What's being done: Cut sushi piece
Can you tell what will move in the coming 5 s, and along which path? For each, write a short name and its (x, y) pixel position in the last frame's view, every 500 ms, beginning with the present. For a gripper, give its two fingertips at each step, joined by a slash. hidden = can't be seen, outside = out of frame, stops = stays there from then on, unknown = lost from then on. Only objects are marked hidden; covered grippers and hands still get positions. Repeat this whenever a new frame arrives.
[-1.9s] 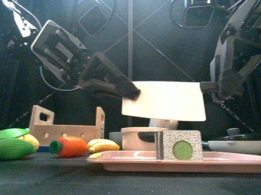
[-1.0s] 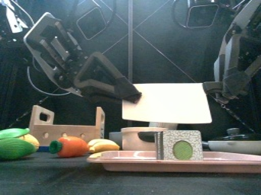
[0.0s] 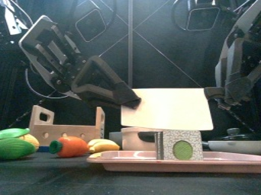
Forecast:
toy cleaver with black handle: (172, 107) (173, 110) (172, 109) (172, 106) (172, 105) (172, 107) (172, 108) (172, 110) (171, 108) (168, 101) (166, 95)
left gripper: (139, 103)/(137, 103) (140, 106)/(137, 106) (140, 105)/(137, 105) (139, 103)/(137, 103) (139, 102)/(136, 103) (139, 104)/(136, 104) (139, 105)/(136, 105) (139, 106)/(136, 106) (138, 104)/(135, 104) (137, 97)/(134, 98) (136, 91)/(133, 92)
right gripper: (228, 98)/(221, 101) (229, 99)/(222, 102) (229, 99)/(221, 101) (228, 95)/(221, 98) (228, 94)/(220, 97) (228, 96)/(221, 99) (229, 99)/(221, 101) (229, 101)/(222, 103) (228, 100)/(220, 102) (223, 94)/(216, 96) (219, 87)/(212, 89)

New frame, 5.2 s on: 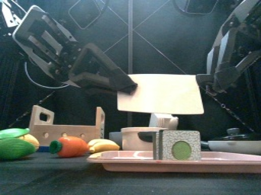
toy cleaver with black handle: (165, 93) (164, 101) (169, 102) (172, 106) (172, 107) (172, 107) (172, 106) (172, 106) (173, 112) (171, 122) (168, 135)
left gripper: (136, 89)/(133, 90) (135, 97)/(133, 97) (138, 99)/(135, 99) (141, 105)/(138, 105) (141, 104)/(138, 104) (141, 103)/(138, 103) (141, 102)/(138, 102) (142, 102)/(139, 102) (142, 110)/(139, 110) (140, 118)/(137, 118) (136, 130)/(133, 129)
right gripper: (217, 85)/(210, 87) (218, 91)/(211, 93) (224, 92)/(216, 94) (228, 95)/(220, 97) (229, 97)/(221, 98) (230, 98)/(221, 99) (230, 98)/(221, 99) (230, 98)/(221, 99) (230, 101)/(221, 102) (231, 112)/(222, 113) (230, 128)/(222, 128)

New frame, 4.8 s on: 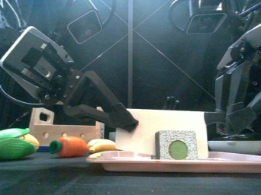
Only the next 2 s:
toy cleaver with black handle: (168, 132) (168, 141) (165, 124) (162, 107) (160, 97)
left gripper: (137, 126)/(134, 125) (135, 137)/(132, 136) (133, 118)/(130, 118) (131, 99)/(128, 99) (129, 88)/(126, 88)
right gripper: (231, 125)/(222, 126) (229, 132)/(221, 132) (226, 117)/(218, 118) (223, 102)/(215, 104) (221, 94)/(214, 96)

